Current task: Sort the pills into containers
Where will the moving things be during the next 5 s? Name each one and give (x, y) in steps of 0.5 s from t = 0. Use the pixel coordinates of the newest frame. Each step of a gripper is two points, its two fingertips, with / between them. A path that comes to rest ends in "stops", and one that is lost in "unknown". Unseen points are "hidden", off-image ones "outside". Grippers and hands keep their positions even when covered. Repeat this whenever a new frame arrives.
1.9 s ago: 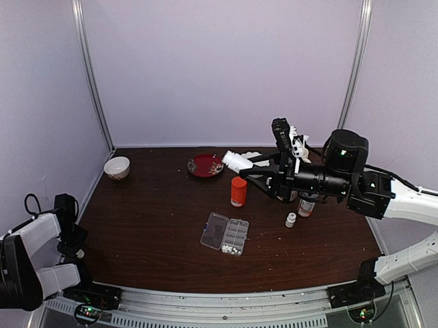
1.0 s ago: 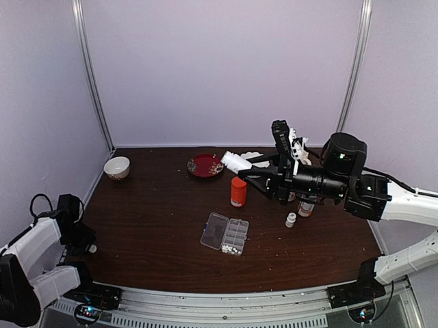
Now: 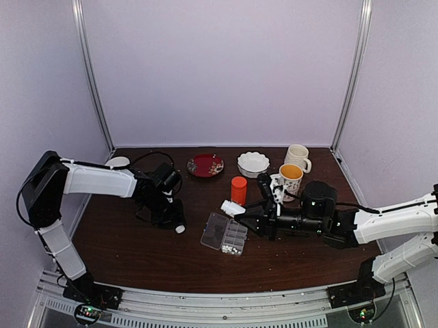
white pill bottle: (233, 209) (233, 206) (232, 206) (237, 216) (228, 196) (218, 175) (213, 177) (209, 179) (196, 190) (178, 237) (175, 242)
robot's left gripper: (174, 227)/(186, 223) (171, 227)/(189, 225) (168, 227)/(187, 233) (169, 222)/(187, 230) (187, 178)/(199, 178) (199, 176)/(206, 171) (205, 176)/(208, 172) (205, 176)/(207, 174) (190, 185)/(195, 185) (173, 231)/(179, 235) (168, 244)/(175, 247)
robot's right gripper: (236, 216)/(240, 209) (235, 213)/(239, 206) (235, 213)/(239, 206) (239, 221)/(242, 214) (235, 203)/(238, 195) (220, 183)/(224, 175) (214, 186)/(218, 178) (211, 186)/(215, 178) (216, 211)/(225, 194) (237, 233)/(249, 219) (234, 231)/(246, 217)

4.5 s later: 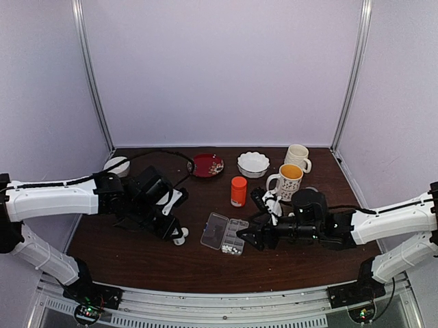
white pill bottle: (178, 237) (175, 241) (172, 245) stops
white bottle cap: (183, 232) (183, 232) (183, 232) (183, 232) hidden hidden (195, 204) (211, 174) (214, 152) (215, 145) (216, 148)
robot's left gripper: (174, 230)/(180, 234) (168, 244)/(175, 247) (162, 235)/(183, 243) (173, 219)/(195, 228) (173, 229)/(191, 236) (178, 232)/(187, 236) (190, 210)/(197, 212) (209, 179)/(212, 180) (213, 144)/(214, 149) (216, 148)/(216, 153) (218, 150)/(217, 156)
robot's right gripper: (238, 233)/(249, 219) (234, 231)/(246, 217) (235, 229)/(246, 215) (233, 224)/(246, 212) (234, 222)/(246, 209) (234, 223)/(246, 211) (229, 219)/(240, 207) (228, 184)/(232, 186) (231, 151)/(221, 167) (228, 142)/(218, 159) (220, 145)/(214, 157)

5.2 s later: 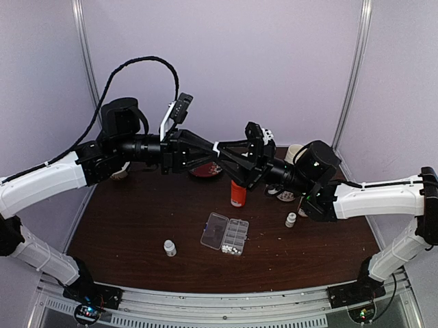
white pill bottle: (170, 248) (170, 248) (170, 248) (170, 248) (170, 248) (178, 252) (216, 253) (222, 259) stops
white bottle cap: (216, 148) (222, 166) (227, 184) (228, 198) (227, 199) (228, 200) (244, 213) (256, 222) (259, 226) (244, 239) (227, 246)
robot's left gripper: (217, 151)/(217, 156) (215, 147)/(217, 163) (171, 183)/(186, 198) (159, 229)/(173, 243) (167, 239)/(176, 249) (177, 246)/(181, 253) (216, 247)/(219, 255) (224, 254)/(227, 262) (223, 251)/(228, 270) (211, 252)/(216, 269) (202, 256)/(204, 263)
robot's right gripper: (220, 145)/(215, 156) (219, 147)/(216, 155) (227, 182)/(230, 183) (227, 201)/(232, 200) (227, 202)/(231, 201) (227, 203)/(232, 202) (242, 216)/(247, 214) (254, 225)/(260, 223) (258, 229)/(263, 227) (239, 243)/(245, 239) (224, 251)/(230, 245)

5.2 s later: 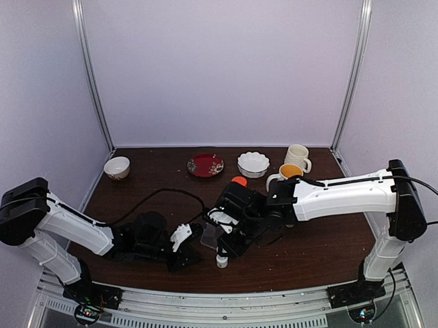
white pill bottle: (222, 260) (222, 260) (222, 260) (222, 260) (222, 260) (222, 260) (222, 260) (222, 260) (222, 260) hidden (225, 221)
robot's left gripper: (200, 256)/(202, 259) (192, 253)/(194, 256) (193, 252)/(194, 256) (193, 252)/(194, 256) (193, 253)/(194, 257) (193, 254)/(195, 258) (193, 255)/(195, 258) (193, 254)/(195, 258) (193, 253)/(195, 257) (192, 251)/(194, 256) (190, 224)/(198, 246)
robot's right gripper: (220, 254)/(226, 248) (221, 258)/(227, 252) (220, 257)/(226, 251) (221, 257)/(227, 251) (220, 258)/(225, 251) (220, 258)/(226, 251) (218, 259)/(226, 248) (216, 261)/(228, 246) (215, 262)/(226, 250) (218, 261)/(225, 254) (219, 239)/(226, 232)

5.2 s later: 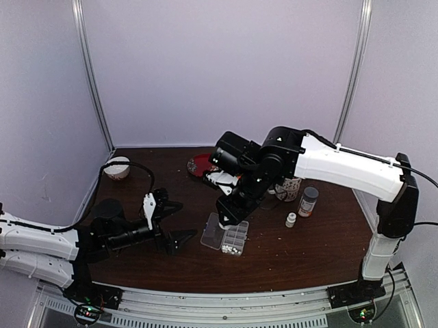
white pill bottle: (225, 221) (227, 215) (227, 209) (223, 207) (218, 204) (218, 203) (217, 202) (217, 202) (218, 203) (219, 204) (220, 207)
robot's left gripper: (182, 204)/(196, 230) (183, 187)/(202, 208) (190, 193)/(205, 215) (208, 192)/(221, 218) (216, 197)/(224, 214) (218, 202)/(223, 212) (218, 200)/(223, 210) (218, 201)/(223, 211) (218, 202)/(223, 212) (219, 205)/(224, 215) (219, 206)/(224, 216)
robot's right gripper: (223, 222)/(231, 216) (224, 213)/(233, 206) (224, 207)/(232, 201) (219, 206)/(228, 200) (215, 205)/(223, 200) (214, 205)/(223, 199) (208, 209)/(227, 196) (226, 200)/(241, 184) (225, 200)/(235, 187) (225, 199)/(232, 192) (225, 200)/(231, 194)

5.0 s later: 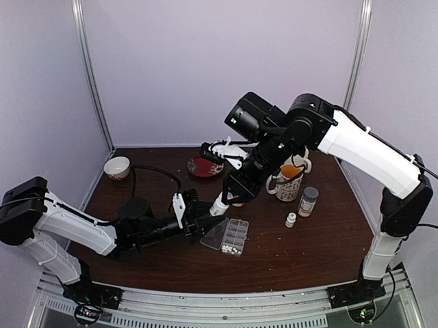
white pill bottle: (220, 206) (220, 211) (219, 211) (218, 204) (217, 197) (220, 191) (222, 193) (225, 198) (226, 204) stops
white bottle cap: (226, 197) (227, 203) (226, 203) (225, 197) (225, 191) (228, 183) (230, 186) (232, 192) (233, 197) stops
robot's left gripper: (219, 206)/(224, 216) (220, 214)/(223, 225) (218, 214)/(221, 224) (216, 203)/(221, 214) (214, 197)/(219, 207) (218, 189)/(223, 200) (221, 193)/(226, 204) (224, 199)/(227, 211) (225, 204)/(228, 216) stops
robot's right gripper: (225, 200)/(231, 193) (227, 209)/(230, 200) (227, 208)/(229, 199) (225, 200)/(231, 195) (221, 193)/(230, 193) (220, 178)/(243, 177) (250, 158)/(270, 146) (245, 189)/(251, 157) (237, 208)/(233, 184) (238, 207)/(235, 187) (234, 208)/(232, 195)

